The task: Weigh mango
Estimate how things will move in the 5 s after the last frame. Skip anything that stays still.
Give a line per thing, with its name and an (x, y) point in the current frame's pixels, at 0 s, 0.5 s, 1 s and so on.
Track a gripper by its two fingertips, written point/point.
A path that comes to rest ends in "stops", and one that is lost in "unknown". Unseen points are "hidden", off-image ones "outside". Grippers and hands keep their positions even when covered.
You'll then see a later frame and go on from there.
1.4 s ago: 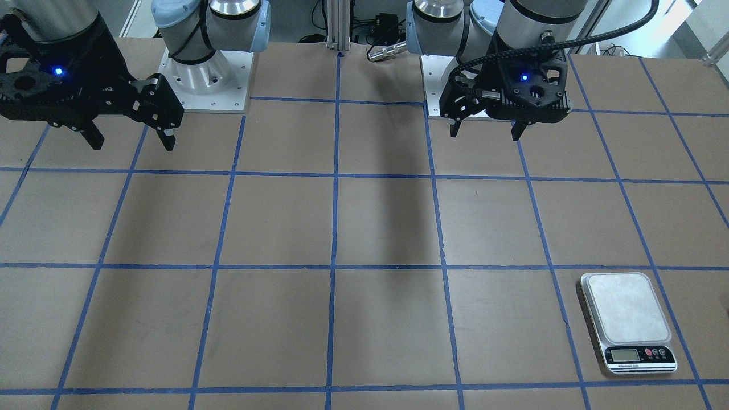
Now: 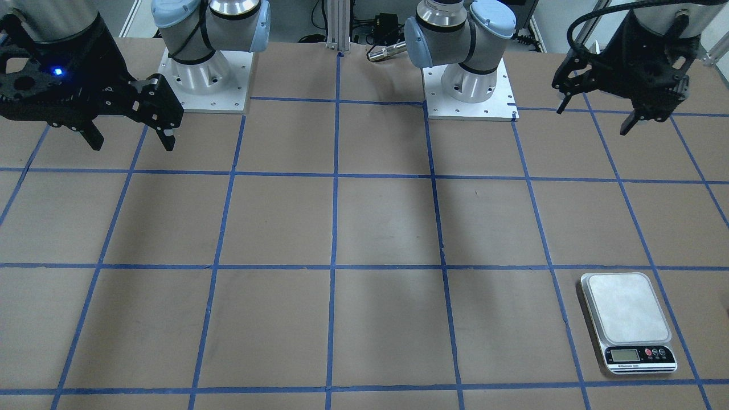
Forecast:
robot's left gripper: (619, 132)/(562, 112) (717, 141)/(663, 113) outside outside outside outside outside outside outside outside outside

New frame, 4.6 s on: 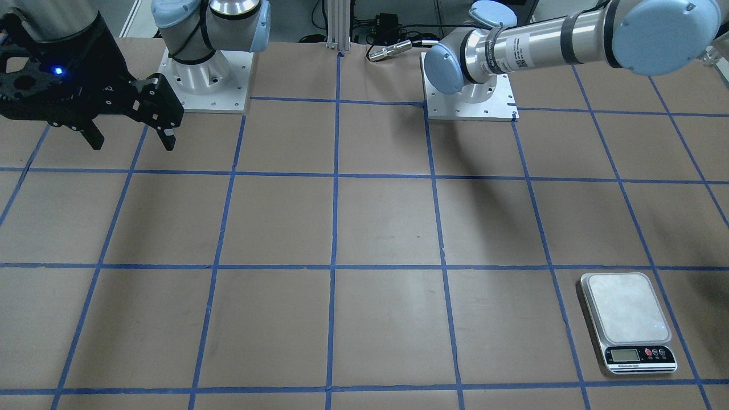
red-yellow mango: hidden hidden (689, 308) (652, 311) (647, 307) stops
robot's left gripper: outside outside/(721, 294) (690, 332)/(673, 302) (655, 329)/(639, 300) (647, 326)/(630, 296) (671, 325)/(643, 284) (689, 275)/(654, 233) (698, 198)/(653, 159) (686, 166)/(633, 134) (617, 161)/(560, 140) (540, 148)/(482, 140)

